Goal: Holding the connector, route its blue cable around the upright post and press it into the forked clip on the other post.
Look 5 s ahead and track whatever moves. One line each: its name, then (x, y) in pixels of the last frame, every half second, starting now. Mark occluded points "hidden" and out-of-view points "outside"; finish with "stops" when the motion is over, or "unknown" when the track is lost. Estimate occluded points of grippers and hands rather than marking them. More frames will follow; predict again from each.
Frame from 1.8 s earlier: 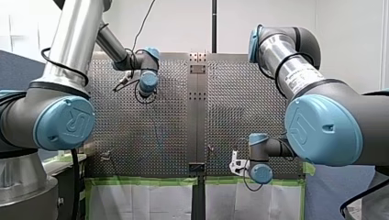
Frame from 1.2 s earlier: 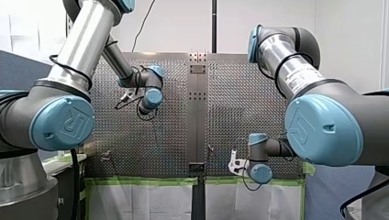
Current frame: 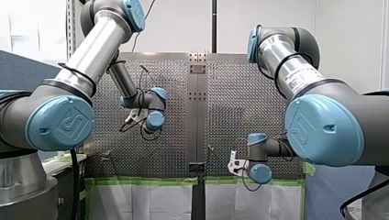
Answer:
robot's left gripper: (150, 129) (153, 133) (156, 144) (162, 146) (161, 147) (159, 148) (162, 153) (162, 158) (171, 166) (175, 168) (185, 170)

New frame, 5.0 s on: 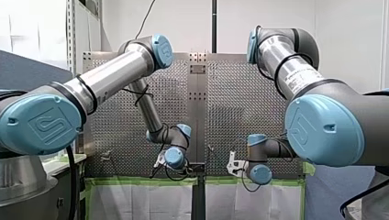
robot's left gripper: (185, 170) (196, 168) (198, 165) (195, 163) (193, 164) (196, 165) (196, 169) (195, 169) (196, 169) (197, 168) (201, 165)
robot's right gripper: (246, 166) (241, 165) (240, 166) (240, 165) (237, 165) (236, 165) (234, 165) (236, 166) (238, 167) (243, 166) (244, 165)

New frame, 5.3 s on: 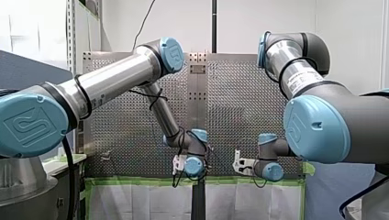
robot's left gripper: (202, 163) (202, 156) (202, 157) (202, 154) (201, 151) (202, 152) (199, 152) (199, 153) (200, 151) (199, 151) (197, 153)
robot's right gripper: (244, 163) (244, 161) (244, 160) (243, 154) (245, 152) (245, 152) (245, 152) (245, 152) (247, 150) stops

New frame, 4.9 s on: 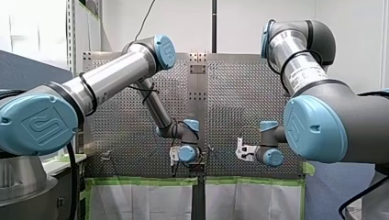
robot's left gripper: (197, 152) (200, 153) (204, 153) (206, 153) (206, 156) (208, 154) (208, 154) (204, 150) (197, 139) (191, 135) (188, 131)

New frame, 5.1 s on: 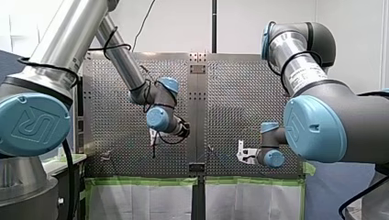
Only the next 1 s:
robot's left gripper: (187, 131) (180, 128) (174, 121)

